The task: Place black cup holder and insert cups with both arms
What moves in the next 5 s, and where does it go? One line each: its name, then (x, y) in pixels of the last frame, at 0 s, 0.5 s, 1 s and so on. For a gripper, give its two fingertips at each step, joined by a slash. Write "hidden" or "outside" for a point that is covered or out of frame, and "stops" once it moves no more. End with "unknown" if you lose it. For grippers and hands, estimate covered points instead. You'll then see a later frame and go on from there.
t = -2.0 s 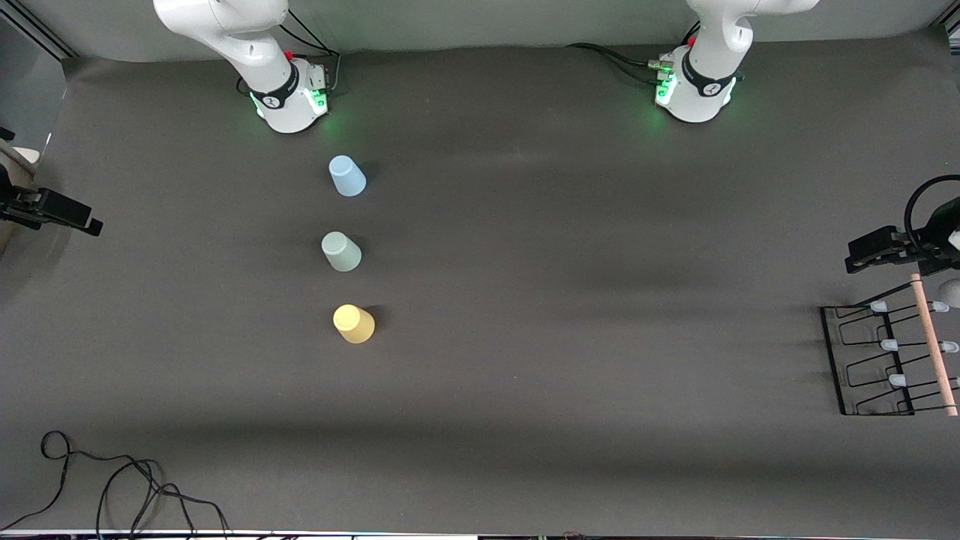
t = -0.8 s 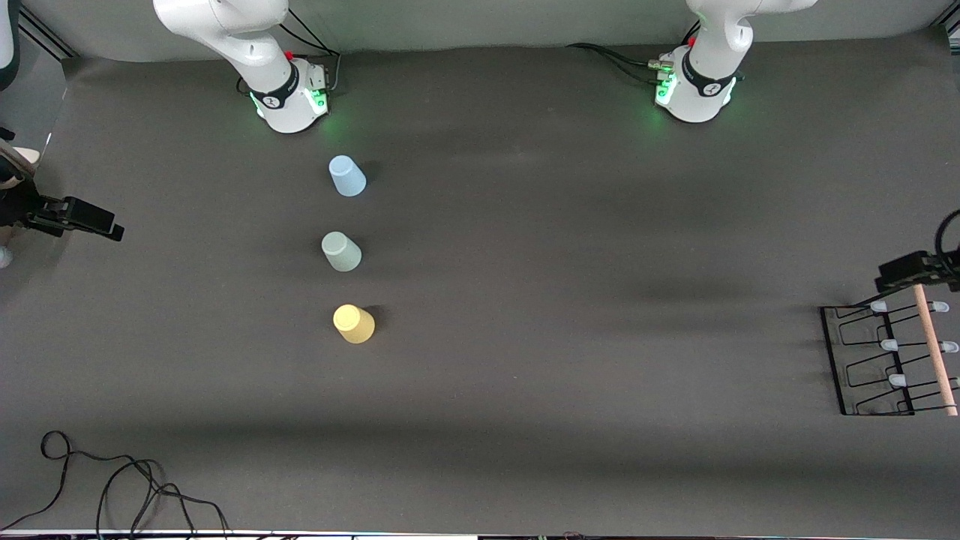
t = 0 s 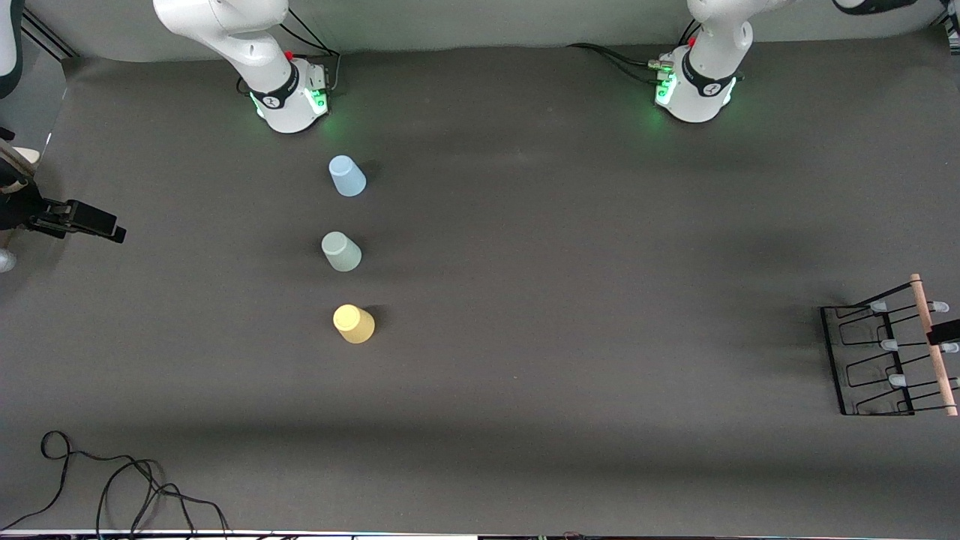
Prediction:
black wire cup holder with wooden handle: (891, 351) (891, 351) (891, 351) (891, 351) (891, 353) (885, 351) (796, 349) (688, 332) (609, 298) (554, 281) (511, 275)
robot's left gripper: (934, 339)/outside (924, 354)/outside (927, 353)/outside (923, 350)/(952, 351) (926, 351)/(935, 352) (918, 351)/(927, 352) (834, 352)/(843, 351) (703, 335)/(712, 334) (614, 295)/(623, 295) (552, 268)/(559, 268) (507, 261)/(514, 261)
robot's right gripper: (68, 233)/(122, 237) (92, 226)/(144, 234) (161, 217)/(210, 234) (201, 210)/(249, 226) (208, 207)/(257, 221) (191, 210)/(241, 221) (178, 217)/(225, 223) (194, 215)/(240, 219) (231, 208)/(277, 210) (257, 226)/(302, 228) (245, 228)/(291, 230)

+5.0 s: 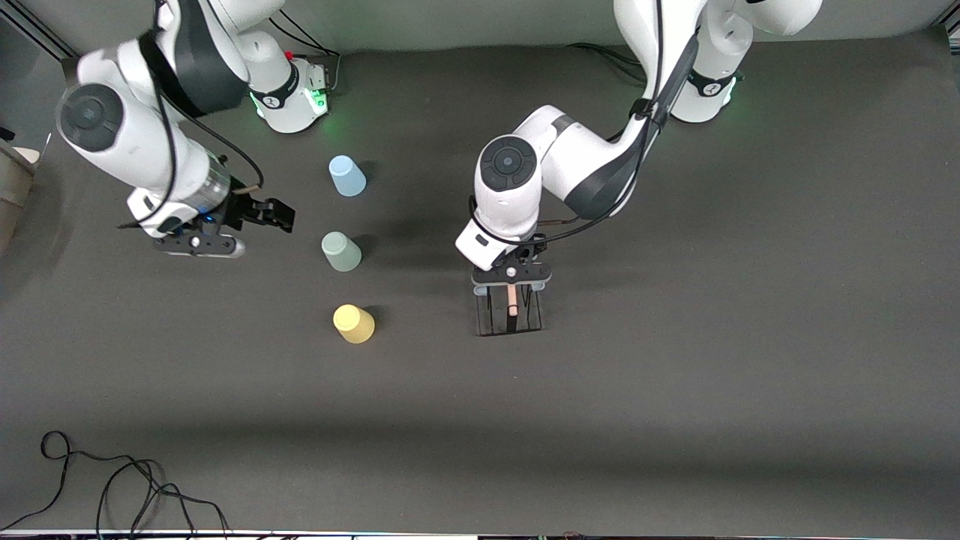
robot's left gripper: (505, 261)/(513, 261) (502, 260)/(510, 260) (498, 267)/(522, 265) (495, 269)/(543, 264) (662, 282)/(718, 278) (767, 288)/(827, 286) (809, 269)/(871, 273) (879, 244)/(943, 252) (852, 243)/(913, 251) (846, 249)/(909, 255) (840, 246)/(905, 254)
robot's right gripper: (242, 226)/(289, 228) (226, 219)/(273, 222) (230, 219)/(277, 223) (260, 237)/(304, 240) (289, 258)/(331, 260) (313, 260)/(352, 264) (311, 254)/(349, 259) (312, 247)/(350, 254) (317, 245)/(350, 251) stops

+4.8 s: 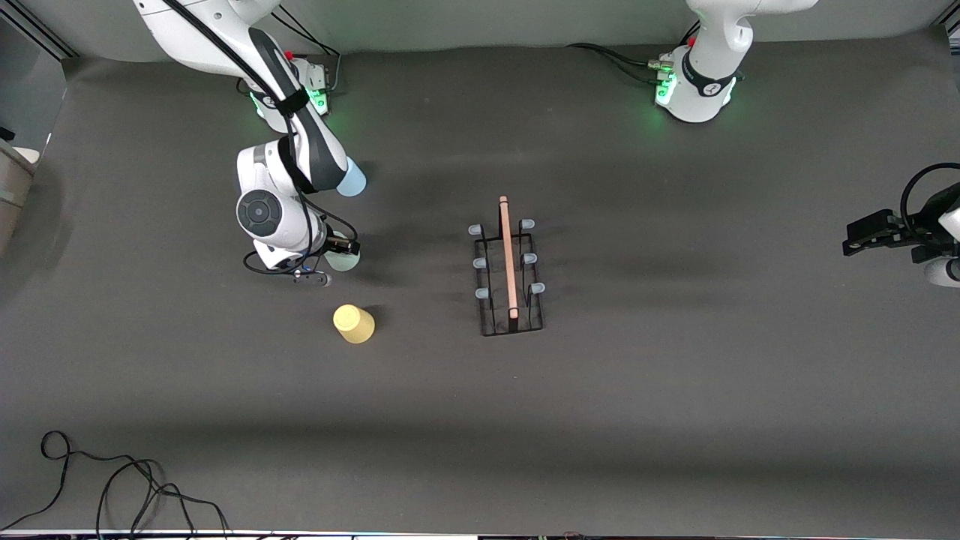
pale green cup: (342, 251) (343, 253) (349, 254) (386, 242) (442, 226) (462, 232) (477, 236) stops
robot's left gripper: (848, 250)/(912, 256) (833, 247)/(898, 255) (827, 247)/(890, 257) (825, 249)/(887, 258) (826, 252)/(886, 260) (825, 252)/(886, 260) (826, 251)/(886, 260) (824, 251)/(884, 260) (824, 251)/(884, 260) (830, 253)/(892, 262) (837, 263)/(901, 272)
robot's right gripper: (319, 243)/(350, 250) (323, 244)/(348, 250) (330, 246)/(355, 252) (360, 234)/(386, 245) (425, 210)/(452, 223) (460, 216)/(486, 228) (457, 220)/(494, 238) (380, 249)/(422, 264) (317, 309)/(359, 319) (328, 331)/(367, 338) (326, 325)/(364, 331)

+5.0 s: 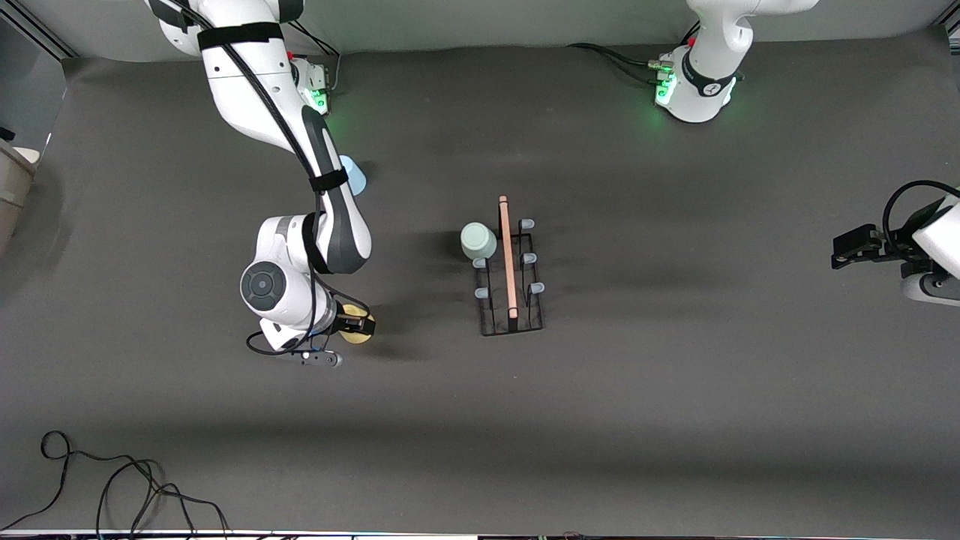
yellow cup: (354, 322) (356, 324) (372, 318) (429, 305) (460, 300) (475, 299) (481, 300) stops
robot's right gripper: (327, 325)/(365, 331) (336, 326)/(363, 330) (345, 320)/(371, 326) (411, 302)/(438, 314) (440, 292)/(466, 306) (457, 297)/(483, 311) (461, 296)/(487, 309) (458, 294)/(490, 311) (449, 296)/(486, 315) (340, 269)/(388, 284) (188, 228)/(242, 236)

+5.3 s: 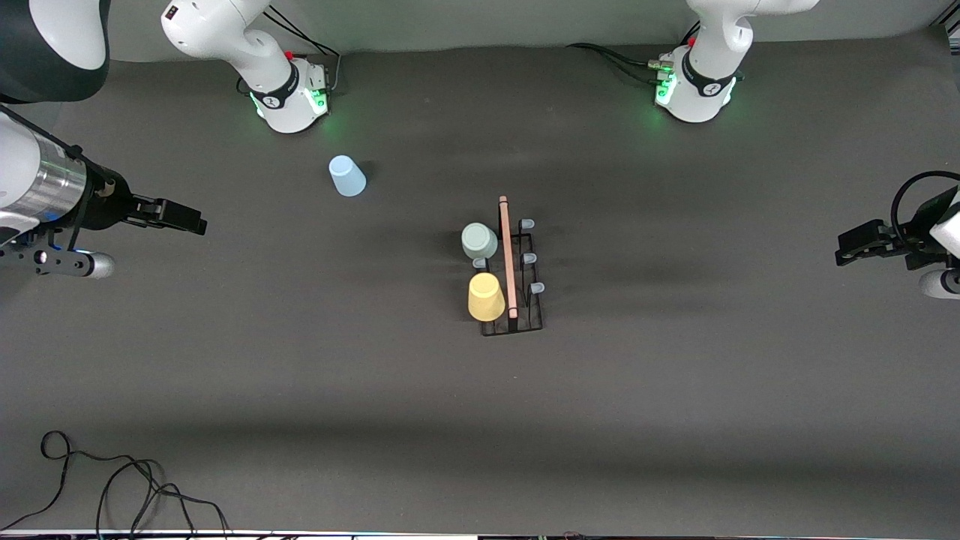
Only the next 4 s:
robot's right gripper: (150, 221)/(203, 228) (154, 223)/(207, 230) (135, 225)/(190, 229) (134, 215)/(189, 217) (146, 215)/(199, 217) (100, 219)/(156, 223) (90, 217)/(147, 221) (103, 222)/(160, 225) (101, 225)/(159, 229)

